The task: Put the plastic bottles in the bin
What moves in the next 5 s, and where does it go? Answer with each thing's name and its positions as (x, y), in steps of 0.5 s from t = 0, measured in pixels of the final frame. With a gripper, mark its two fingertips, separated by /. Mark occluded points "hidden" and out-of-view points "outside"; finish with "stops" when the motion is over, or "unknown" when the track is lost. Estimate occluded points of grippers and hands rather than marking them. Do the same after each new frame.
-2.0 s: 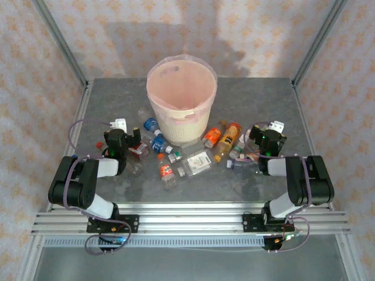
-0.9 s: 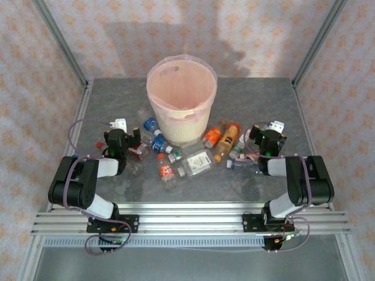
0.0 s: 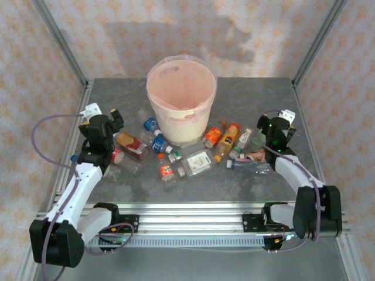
clear bottle with blue cap and blue label: (97, 167) (97, 167) (97, 167) (97, 167) (96, 166) (91, 160) (85, 155) (92, 130) (119, 78) (161, 57) (184, 65)
robot's left gripper: (89, 121)/(111, 112) (69, 132)/(89, 116) (72, 163)/(86, 143) (82, 179)/(92, 159) (84, 177)/(93, 158) (88, 181)/(95, 165) (85, 172)/(89, 162) (79, 141)/(85, 130) (104, 78)/(112, 71) (160, 37)/(173, 37) (181, 56)/(194, 59)
robot's right gripper: (266, 116)/(286, 125) (273, 120)/(292, 132) (273, 124)/(292, 136) (270, 125)/(289, 137) (265, 125)/(285, 137) (264, 123)/(285, 134) (265, 123)/(285, 134) (265, 122)/(285, 134) (266, 121)/(285, 134) (264, 123)/(284, 136) (264, 123)/(283, 136)

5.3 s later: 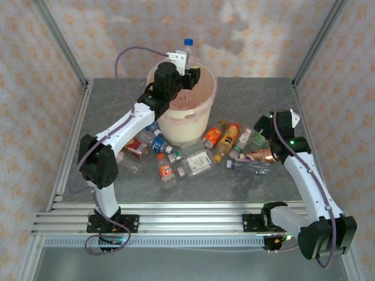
clear bottle with blue cap and blue label: (187, 73) (190, 83) (194, 95) (197, 104) stops
clear bottle with red cap and red label: (120, 158) (120, 158) (120, 158) (120, 158) (120, 158) (120, 158) (120, 158) (120, 158) (119, 161) (116, 162) (106, 140)
robot's left gripper: (184, 64)/(196, 67) (185, 73)/(199, 76) (185, 80)/(198, 83) (177, 58)/(195, 60) (107, 82)/(131, 71) (93, 145)/(110, 128) (103, 166)/(114, 148) (106, 164)/(116, 147) (108, 167)/(116, 151) (108, 166)/(113, 156) (88, 140)/(94, 130)

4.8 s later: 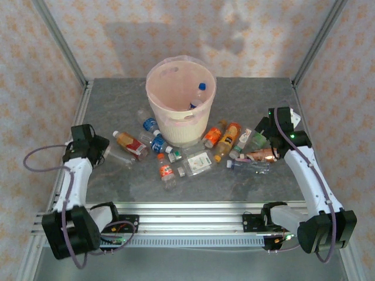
clear bottle with red cap and red label: (108, 152) (100, 115) (123, 68) (165, 54) (177, 64) (180, 78) (181, 91) (181, 103) (182, 107) stops
robot's left gripper: (98, 154)/(103, 143) (83, 115)/(90, 105) (111, 58)/(121, 52) (160, 39)/(172, 39) (180, 57)/(192, 60) (179, 70)/(190, 73) (177, 82)/(187, 85) (172, 84)/(187, 88) (170, 85)/(187, 88) (166, 76)/(186, 79) (147, 73)/(172, 74)
robot's right gripper: (265, 126)/(285, 140) (264, 125)/(283, 138) (264, 124)/(283, 138) (265, 123)/(284, 138) (265, 124)/(284, 138) (266, 124)/(284, 139) (266, 124)/(285, 139) (267, 126)/(285, 141) (266, 127)/(285, 142) (267, 139)/(285, 154) (260, 154)/(277, 169)

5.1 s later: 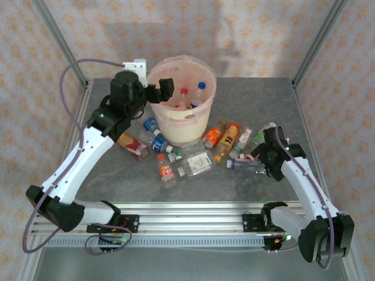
bluish clear bottle with white cap: (248, 166) (248, 166) (248, 166) (249, 169) (250, 171) (252, 170) (250, 156) (242, 118) (220, 72) (192, 81) (175, 90)
robot's left gripper: (144, 79)/(169, 79) (137, 89)/(161, 87) (136, 91)/(160, 90) (136, 91)/(160, 90) (133, 90)/(158, 88) (132, 90)/(156, 88) (127, 90)/(152, 87) (114, 94)/(139, 88) (99, 105)/(124, 94) (93, 114)/(115, 99) (93, 116)/(115, 101)
robot's right gripper: (259, 156)/(275, 172) (253, 159)/(266, 177) (250, 156)/(261, 173) (250, 161)/(261, 177) (249, 165)/(259, 180) (250, 169)/(258, 179) (254, 155)/(261, 163) (242, 110)/(251, 115) (216, 59)/(226, 61) (173, 68)/(183, 66) (167, 84)/(176, 80)

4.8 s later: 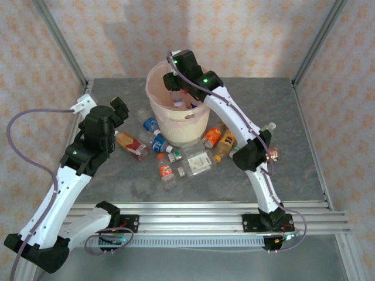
bluish clear bottle with white cap: (175, 87) (174, 95) (172, 104) (171, 111) stops
tea bottle with red and gold label: (131, 145) (131, 145) (131, 145) (131, 145) (131, 145) (131, 145) (131, 145) (131, 145) (131, 144) (129, 142) (119, 131)
robot's left gripper: (93, 115)/(114, 101) (95, 116)/(117, 102) (95, 117)/(117, 103) (95, 118)/(117, 103) (91, 127)/(110, 111) (101, 136)/(117, 120) (110, 140)/(124, 124) (117, 144)/(131, 129) (120, 147)/(132, 133) (120, 144)/(128, 134) (108, 130)/(116, 119)
robot's right gripper: (167, 79)/(176, 76) (167, 90)/(176, 86) (165, 99)/(178, 91) (163, 96)/(180, 87) (166, 82)/(187, 71) (202, 60)/(229, 55) (243, 94)/(269, 98) (250, 118)/(273, 126) (249, 121)/(271, 130) (248, 123)/(270, 132) (248, 123)/(269, 133)

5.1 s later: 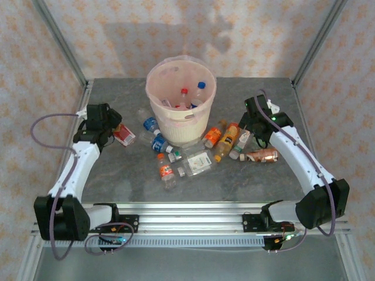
tea bottle with red and gold label: (117, 128) (116, 97) (157, 66) (186, 68) (189, 79) (190, 88) (189, 95) (188, 102) (189, 105) stops
robot's left gripper: (104, 126)/(113, 116) (103, 89)/(115, 81) (146, 52)/(161, 52) (179, 53)/(194, 56) (184, 65)/(199, 69) (185, 74)/(199, 78) (184, 81)/(198, 85) (185, 83)/(200, 87) (181, 79)/(199, 82) (157, 65)/(181, 66) (132, 85)/(157, 82)
robot's right gripper: (248, 123)/(269, 134) (248, 124)/(269, 135) (249, 126)/(269, 137) (251, 126)/(272, 138) (253, 127)/(273, 139) (253, 127)/(274, 139) (254, 127)/(274, 139) (254, 127)/(275, 139) (259, 138)/(280, 150) (266, 148)/(282, 164) (261, 147)/(276, 163)

